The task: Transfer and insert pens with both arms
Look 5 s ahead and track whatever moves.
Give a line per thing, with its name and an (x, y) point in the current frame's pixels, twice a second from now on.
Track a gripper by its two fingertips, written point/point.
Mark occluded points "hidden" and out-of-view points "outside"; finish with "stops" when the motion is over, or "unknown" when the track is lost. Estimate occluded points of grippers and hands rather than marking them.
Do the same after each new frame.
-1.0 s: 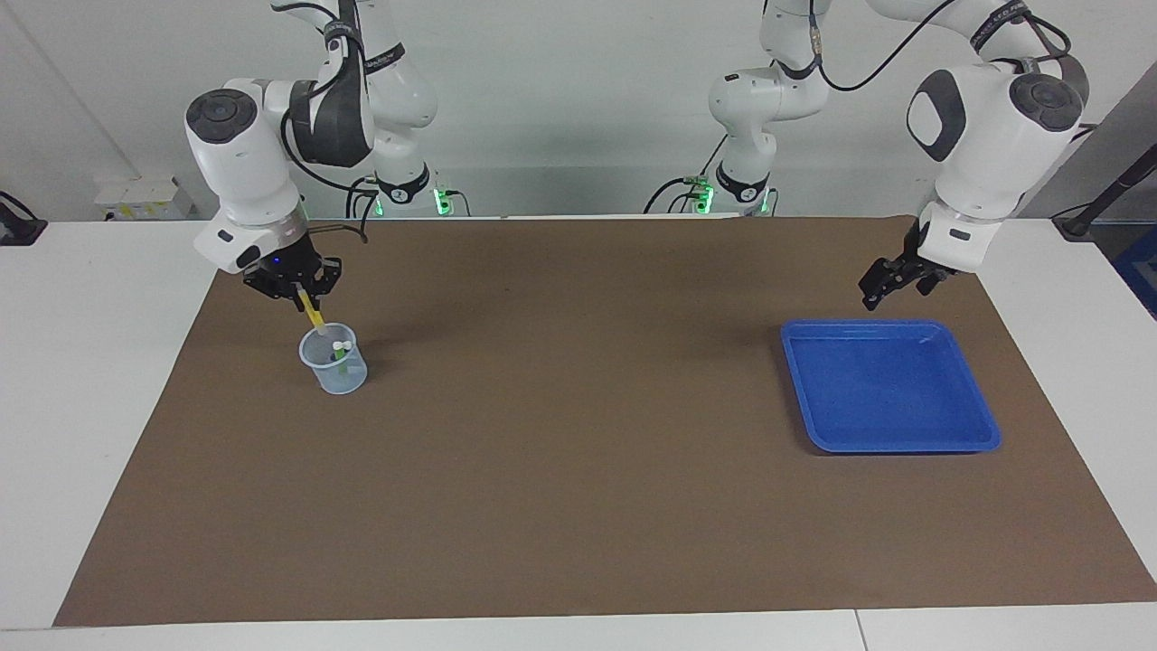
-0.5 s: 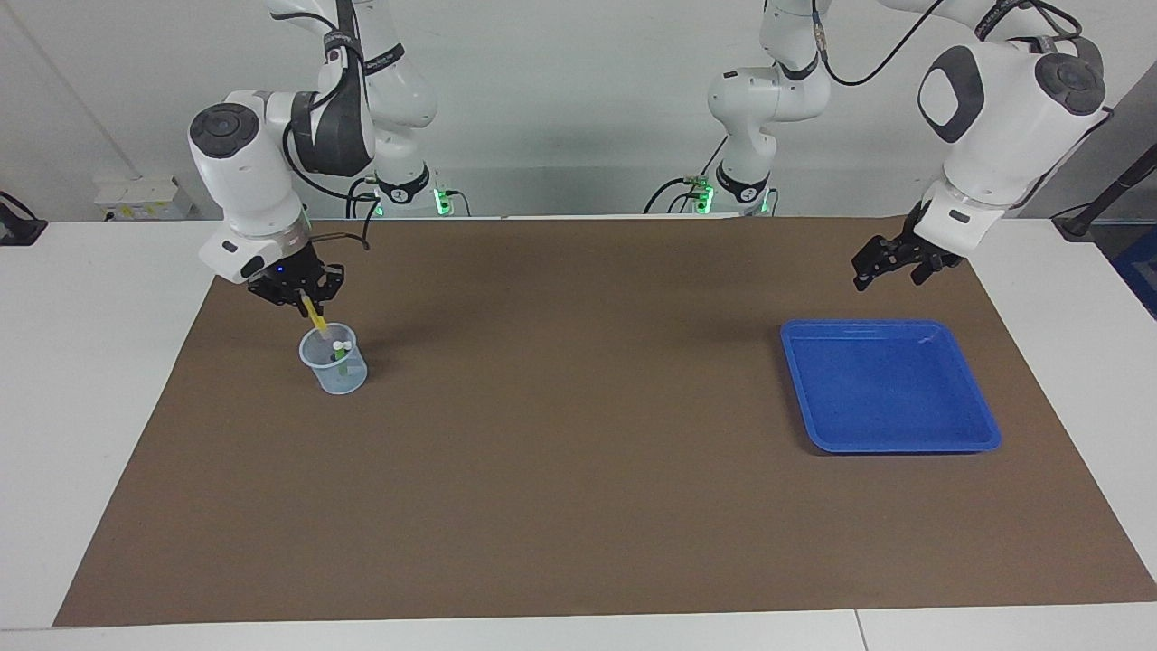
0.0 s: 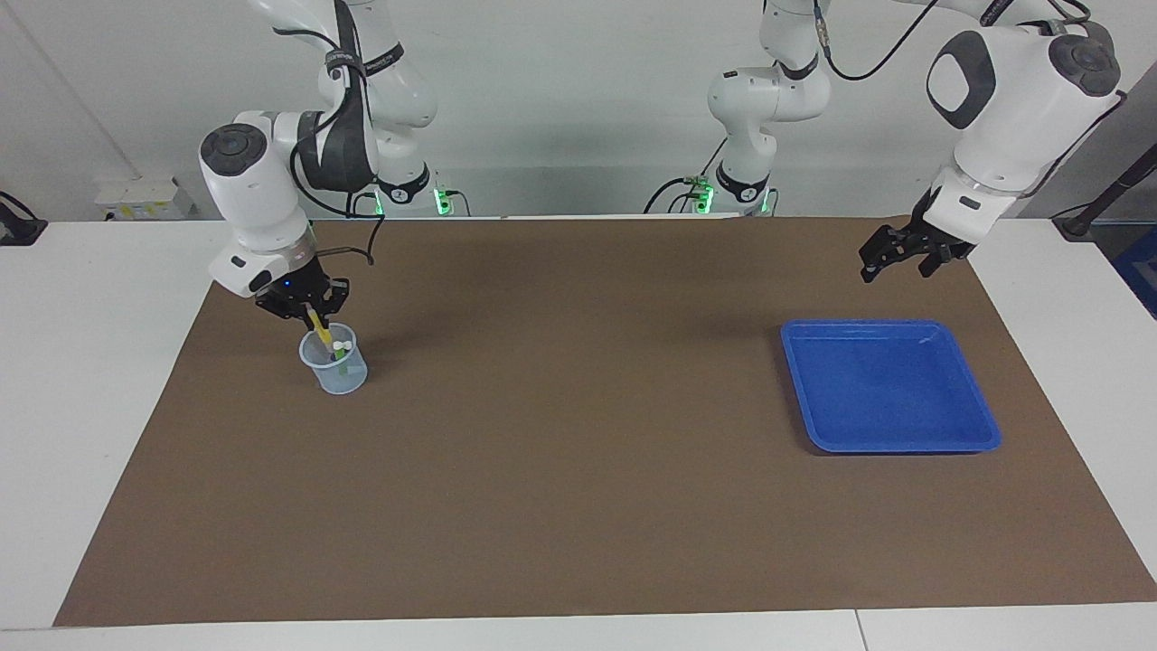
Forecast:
robot's right gripper: (315, 330)/(326, 329) (296, 330)/(336, 326) (284, 329)/(340, 324) (267, 324)/(327, 319) (251, 326)/(316, 320) (227, 299)/(298, 294) (208, 297)/(277, 293) (209, 280)/(281, 275) (218, 261)/(289, 256) stops

